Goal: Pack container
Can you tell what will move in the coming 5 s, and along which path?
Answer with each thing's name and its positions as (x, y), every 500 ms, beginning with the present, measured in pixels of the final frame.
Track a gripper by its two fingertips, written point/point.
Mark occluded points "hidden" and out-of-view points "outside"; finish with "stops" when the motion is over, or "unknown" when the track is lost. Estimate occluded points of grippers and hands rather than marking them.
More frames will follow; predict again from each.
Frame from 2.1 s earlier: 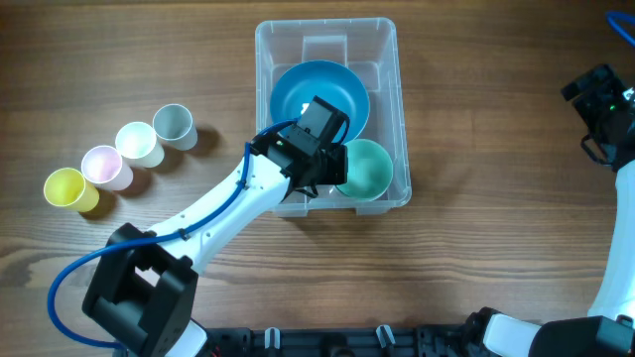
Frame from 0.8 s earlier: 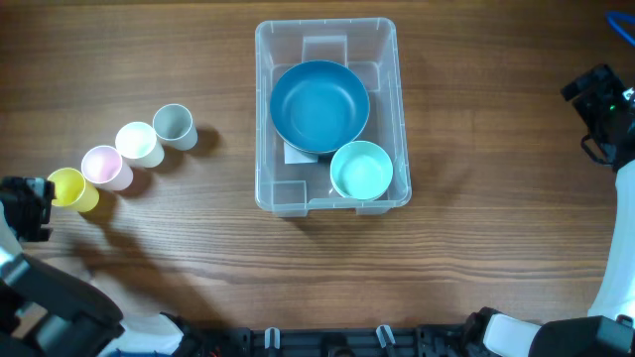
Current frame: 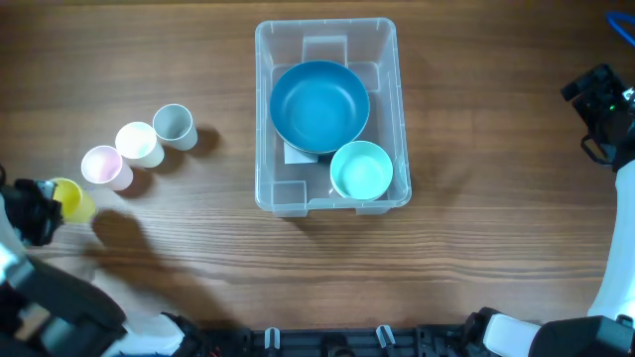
yellow cup: (71, 200) (212, 165) (297, 148) (300, 159) (303, 170) stops
pink cup: (106, 168) (106, 168) (106, 168) (106, 168) (106, 168) (108, 168) (114, 171) (199, 154) (284, 138) (304, 166) (303, 166)
robot's left gripper: (61, 219)/(61, 219) (210, 127)/(210, 127) (281, 163)/(281, 163) (282, 163)/(293, 161) (168, 139)/(200, 122) (82, 195)/(99, 168) (107, 191)/(108, 190) (97, 168)/(98, 168) (265, 144)/(265, 144) (271, 163)/(288, 161) (124, 149)/(155, 124)

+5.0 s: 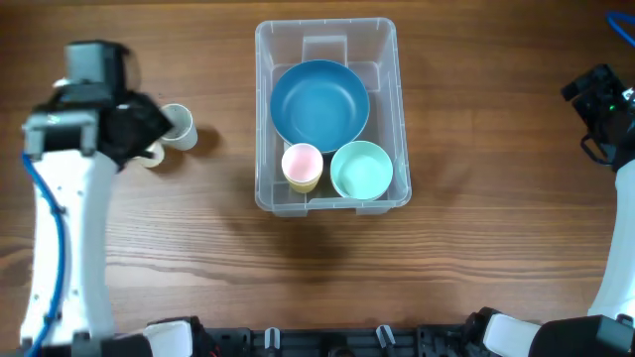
cream white cup: (139, 145) (141, 145) (195, 135) (249, 126) (300, 141) (305, 166) stops
grey cup: (176, 127) (176, 127) hidden hidden (176, 127) (176, 127) (176, 127) (175, 129) (189, 114) (277, 137) (306, 163)
robot's left gripper: (124, 149)/(155, 124) (125, 164)/(139, 150) (127, 176)/(127, 176) (184, 127)/(184, 127) (285, 146)/(285, 146) (244, 155)/(281, 147) (120, 148)/(153, 119) (156, 150)/(165, 143) (163, 150)/(163, 150) (271, 137)/(271, 137) (274, 151)/(279, 150)

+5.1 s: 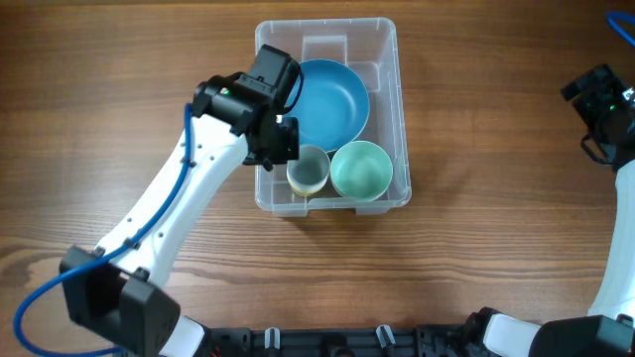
robot's left gripper: (275, 153)/(282, 153) (254, 155)/(306, 153) (249, 155)/(301, 153) (238, 94)/(296, 108) (151, 123)/(215, 127) (177, 189)/(230, 194) (185, 203)/(235, 209) stops
robot's right gripper: (578, 84)/(612, 129) (578, 84)/(612, 129) (578, 84)/(612, 129) (578, 84)/(612, 129) (578, 84)/(612, 129) (578, 84)/(612, 129) (578, 84)/(612, 129) (578, 84)/(612, 129) (578, 84)/(612, 129) (563, 66)/(604, 109) (552, 120)/(618, 142)

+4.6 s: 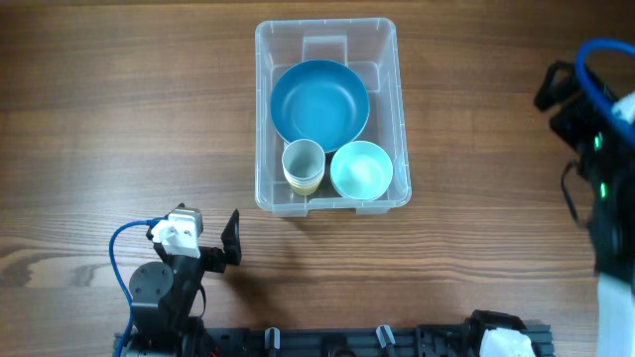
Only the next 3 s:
robot's right gripper: (558, 67)/(603, 107) (512, 147)/(581, 153) (450, 203)/(504, 196) (442, 208)/(488, 207) stops

